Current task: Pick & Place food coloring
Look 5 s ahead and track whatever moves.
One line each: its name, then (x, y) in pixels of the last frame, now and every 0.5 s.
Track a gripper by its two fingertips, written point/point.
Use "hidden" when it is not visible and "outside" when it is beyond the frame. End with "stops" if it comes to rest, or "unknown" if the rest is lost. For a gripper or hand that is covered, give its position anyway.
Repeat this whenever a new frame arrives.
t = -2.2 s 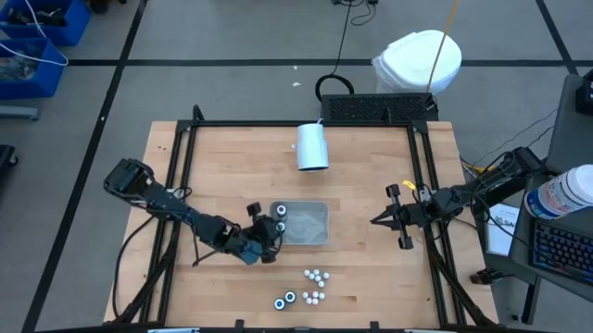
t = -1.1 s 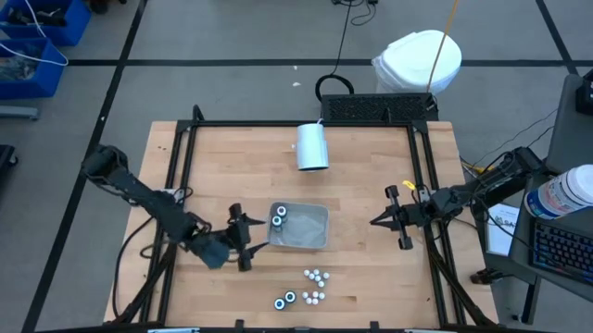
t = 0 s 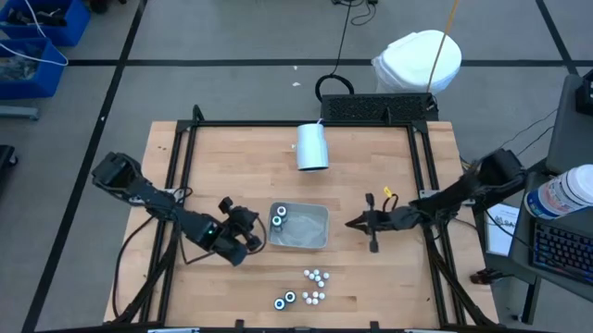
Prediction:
robot's left gripper: (259, 214)/(259, 214) (266, 224)/(266, 224) (271, 228)/(272, 228) (271, 225)/(271, 225) (262, 217)/(263, 218) (262, 210)/(262, 211) stops
robot's right gripper: (343, 225)/(343, 225) (328, 222)/(328, 222) (327, 212)/(327, 212) (327, 219)/(327, 219) (333, 228)/(333, 228) (333, 248)/(333, 248) (322, 277)/(321, 275) (297, 298)/(294, 284) (291, 301)/(287, 286) stops

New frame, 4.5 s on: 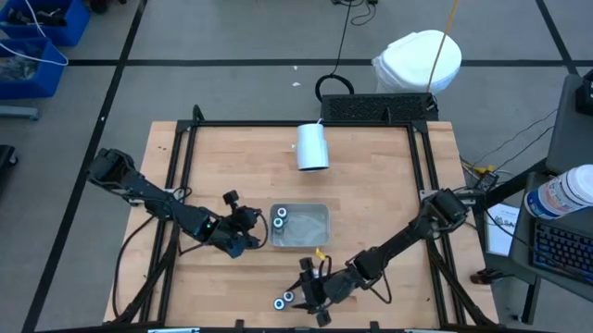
dark food coloring bottle: (288, 296) (291, 296) (289, 293) (290, 289) (302, 276) (328, 259) (338, 250) (322, 226) (303, 220) (294, 221) (294, 216)
robot's right gripper: (290, 306)/(287, 292) (290, 304)/(287, 290) (289, 298)/(287, 288) (289, 293)/(288, 286) (302, 278)/(300, 270) (332, 259)/(330, 252) (342, 251)/(341, 243) (323, 224)/(323, 216) (301, 220)/(301, 213) (293, 221)/(294, 215) (292, 216)/(293, 210)

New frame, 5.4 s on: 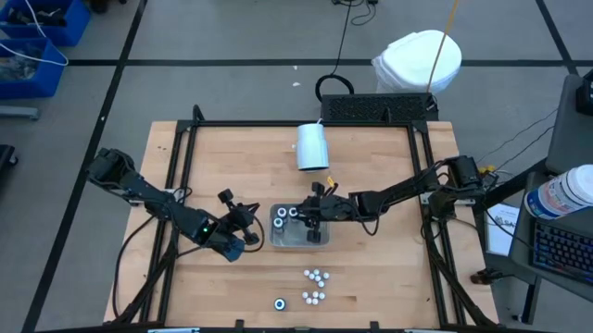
robot's right gripper: (292, 214)/(293, 208) (293, 215)/(294, 208) (294, 215)/(295, 208) (294, 214)/(295, 208) (293, 216)/(294, 210) (291, 218)/(292, 210) (292, 218)/(294, 205) (318, 219)/(317, 210) (351, 211)/(351, 211) (363, 209)/(363, 209) (366, 211)/(366, 211)

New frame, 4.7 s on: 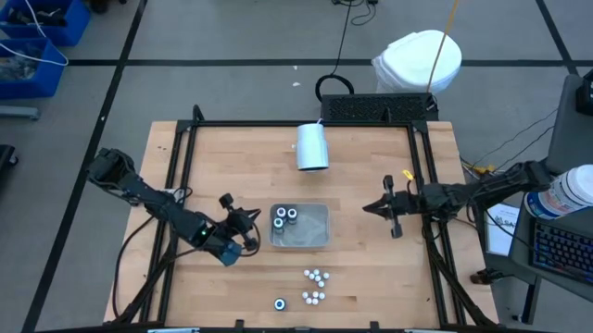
robot's left gripper: (261, 209)/(262, 210) (266, 219)/(267, 220) (286, 280)/(286, 281) (286, 305)/(285, 320) (276, 293)/(275, 324) (281, 286)/(281, 316) (284, 290)/(283, 320) stops

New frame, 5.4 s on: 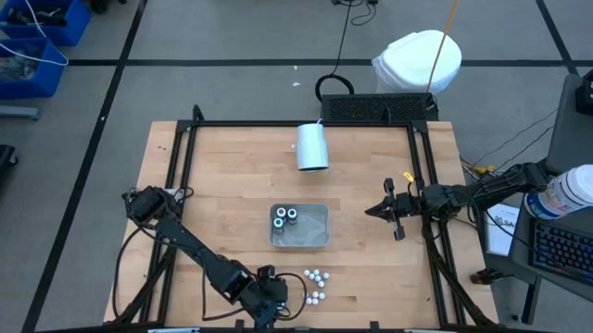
robot's left gripper: (282, 297)/(282, 315) (283, 297)/(282, 319) (284, 298)/(284, 311) (283, 296)/(282, 307) (294, 245)/(294, 254) (298, 227)/(299, 236) (297, 225)/(299, 233) stops

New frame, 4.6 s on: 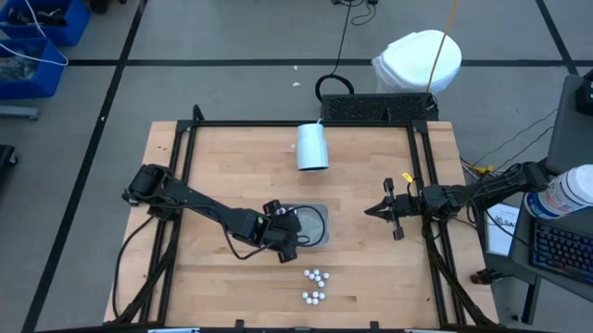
robot's left gripper: (293, 223)/(296, 231) (294, 222)/(297, 231) (292, 225)/(295, 236) (288, 220)/(292, 235) (269, 219)/(271, 230) (265, 232)/(265, 233) (258, 213)/(258, 213) (263, 222)/(264, 224) (270, 220)/(272, 234) (274, 220)/(275, 233) (276, 218)/(276, 233)

